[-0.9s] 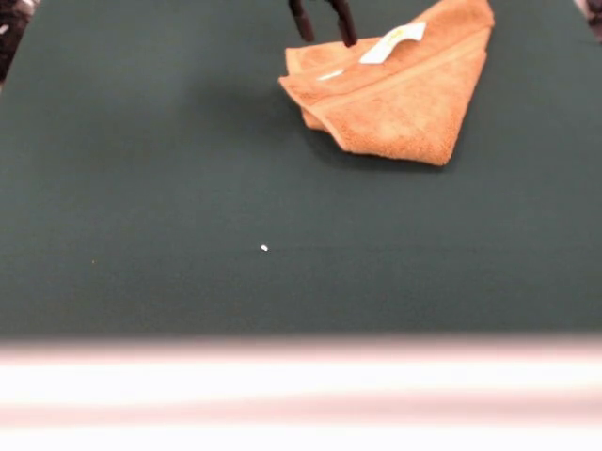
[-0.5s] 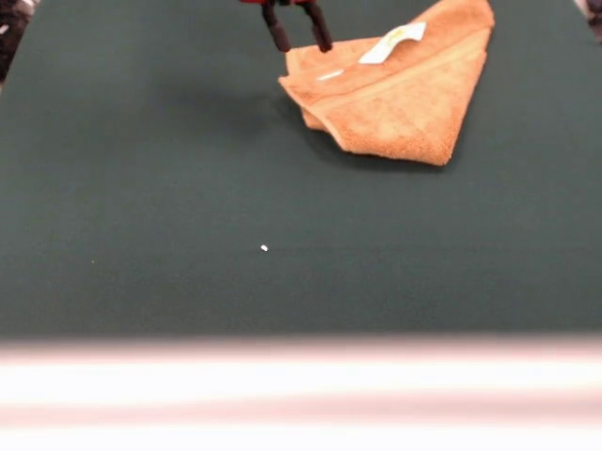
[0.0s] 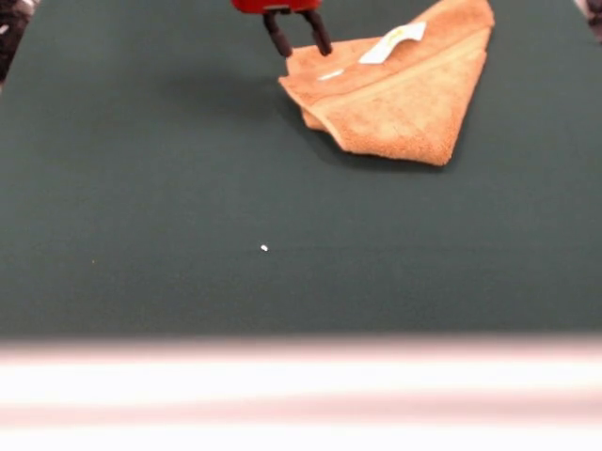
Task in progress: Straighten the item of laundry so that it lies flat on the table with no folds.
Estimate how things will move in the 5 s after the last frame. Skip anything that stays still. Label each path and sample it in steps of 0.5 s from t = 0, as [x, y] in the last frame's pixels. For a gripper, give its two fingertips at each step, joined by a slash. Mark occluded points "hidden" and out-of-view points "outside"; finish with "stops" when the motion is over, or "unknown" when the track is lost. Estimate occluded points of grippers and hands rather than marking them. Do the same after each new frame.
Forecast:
red gripper with black fingers: [287, 54]/[326, 54] [310, 60]/[351, 55] [311, 62]/[351, 55] [311, 61]/[352, 54] [311, 62]/[352, 54] [311, 63]/[352, 54] [309, 63]/[349, 54] [292, 61]/[331, 52] [267, 56]/[302, 45] [274, 51]/[308, 40] [277, 53]/[309, 40]

